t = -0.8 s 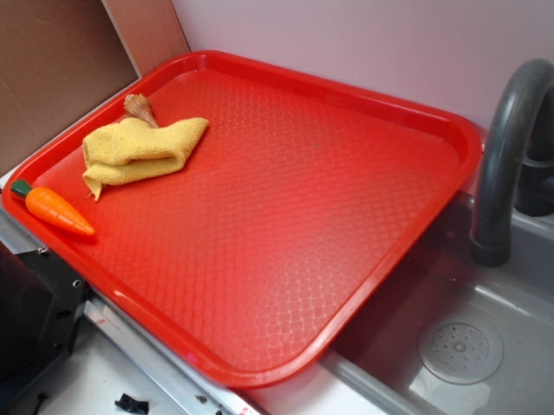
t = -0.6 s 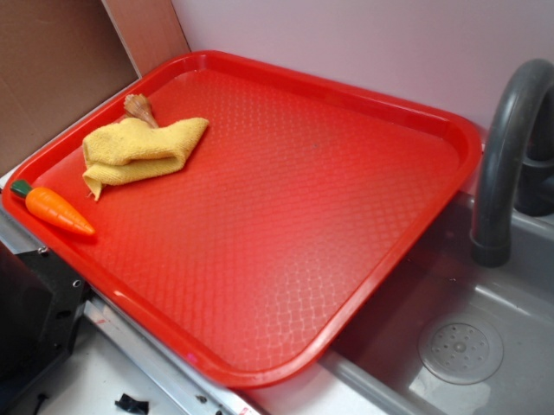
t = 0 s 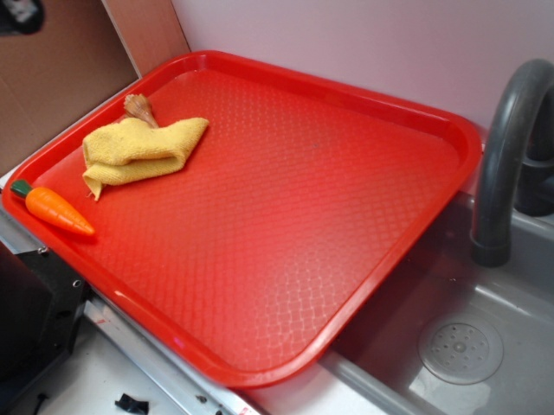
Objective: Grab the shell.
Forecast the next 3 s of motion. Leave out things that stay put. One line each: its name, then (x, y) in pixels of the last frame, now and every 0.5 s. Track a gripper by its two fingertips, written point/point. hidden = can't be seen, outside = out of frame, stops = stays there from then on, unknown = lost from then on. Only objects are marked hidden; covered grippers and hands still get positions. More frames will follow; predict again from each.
tan spiral seashell: (140, 110) (140, 110) (140, 110) (140, 110) (140, 110) (135, 75) (131, 41)
robot's right gripper: outside/(31, 21) (34, 68)/(95, 37) (89, 104)/(139, 71) (123, 125)/(170, 98) (128, 123)/(169, 100) (121, 110)/(161, 98) (122, 11)/(166, 7)

